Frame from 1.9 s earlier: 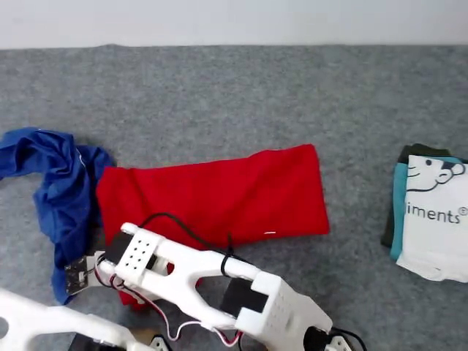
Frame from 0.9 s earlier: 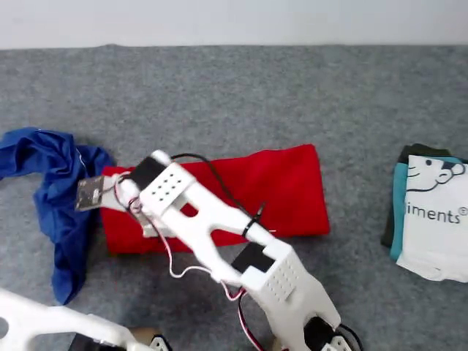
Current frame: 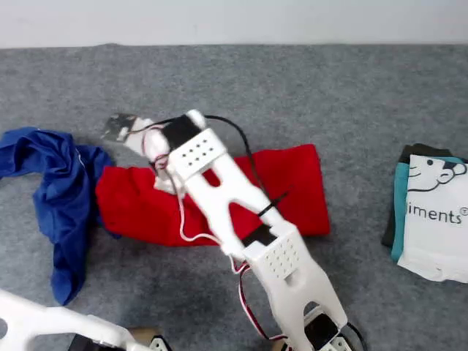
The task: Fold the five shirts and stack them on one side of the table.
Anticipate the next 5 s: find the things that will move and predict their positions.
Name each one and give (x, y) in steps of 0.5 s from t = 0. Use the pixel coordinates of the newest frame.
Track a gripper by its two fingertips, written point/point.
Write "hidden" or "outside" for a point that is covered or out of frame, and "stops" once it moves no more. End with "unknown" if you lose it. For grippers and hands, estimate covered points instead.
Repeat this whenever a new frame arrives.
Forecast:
red shirt: (215, 198) (215, 198) (215, 198) (215, 198) (223, 198) (235, 196) (248, 195) (262, 194) (248, 194) (233, 194) (230, 194)
right gripper: (174, 178)/(195, 189) (242, 160)/(259, 175) (282, 156)/(294, 177) (302, 180)/(307, 189) (316, 185)/(319, 190) (310, 179)/(313, 184) (298, 172)/(303, 176) (287, 165)/(292, 168) (249, 169)/(255, 172) (211, 173)/(217, 176) (197, 168)/(207, 175)

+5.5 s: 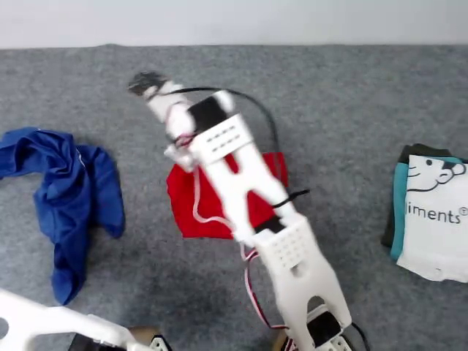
red shirt: (229, 194) (229, 194) (230, 195) (230, 195) (230, 195) (230, 195) (233, 201) stops
right gripper: (189, 161)/(205, 173) (190, 182)/(207, 191) (192, 203)/(209, 209) (201, 205)/(217, 214) (200, 223)/(212, 230) (249, 203)/(257, 211) (278, 218)/(285, 226) (229, 204)/(237, 212) (177, 195)/(187, 197) (186, 200)/(195, 203) (183, 193)/(192, 196)

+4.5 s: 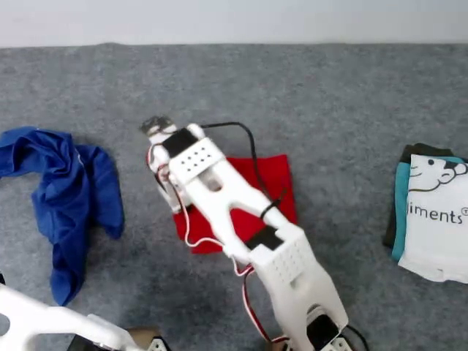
right gripper: (186, 200)/(195, 203) (183, 193)/(192, 196) (183, 196)/(192, 200) (184, 200)/(193, 205) (183, 184)/(192, 189) (184, 189)/(193, 193) (184, 202)/(193, 206) (173, 216)/(181, 219) (176, 215)/(185, 218) (182, 212)/(190, 216) (187, 204)/(195, 207)

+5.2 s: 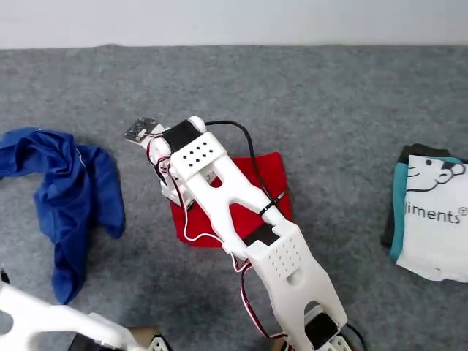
right gripper: (189, 199)/(196, 202) (178, 209)/(186, 214) (181, 221)/(189, 225) (188, 210)/(195, 213) (189, 201)/(197, 204) (189, 196)/(197, 198) (187, 180)/(195, 183) (183, 184)/(190, 187) (187, 167)/(197, 171) (204, 172)/(214, 178) (220, 177)/(230, 185)

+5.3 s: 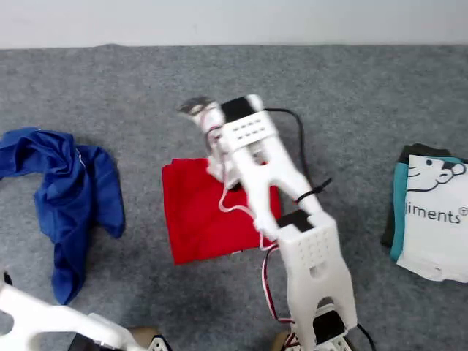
red shirt: (222, 206) (224, 205) (224, 205) (225, 205) (225, 204) (225, 204) (225, 204) (225, 205) (233, 204) (295, 178) (298, 175)
right gripper: (230, 180)/(240, 189) (243, 173)/(253, 181) (196, 174)/(206, 179) (201, 175)/(213, 182) (210, 176)/(223, 185) (220, 185)/(237, 194) (234, 204)/(254, 210) (240, 212)/(250, 215) (258, 208)/(264, 210) (331, 165)/(336, 168) (332, 156)/(339, 161)

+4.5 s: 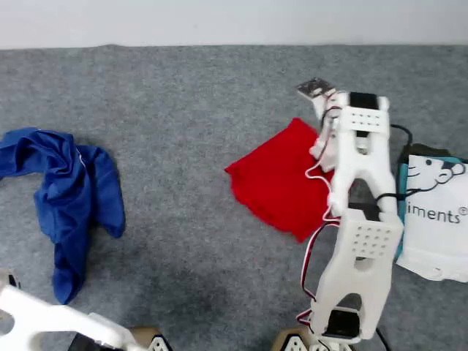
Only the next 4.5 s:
right gripper: (331, 165)/(336, 168) (332, 156)/(339, 161) (295, 165)/(304, 177) (290, 163)/(299, 173) (303, 159)/(312, 171) (305, 164)/(313, 175) (322, 166)/(331, 177) (347, 159)/(356, 169) (346, 158)/(355, 167) (355, 157)/(362, 166)

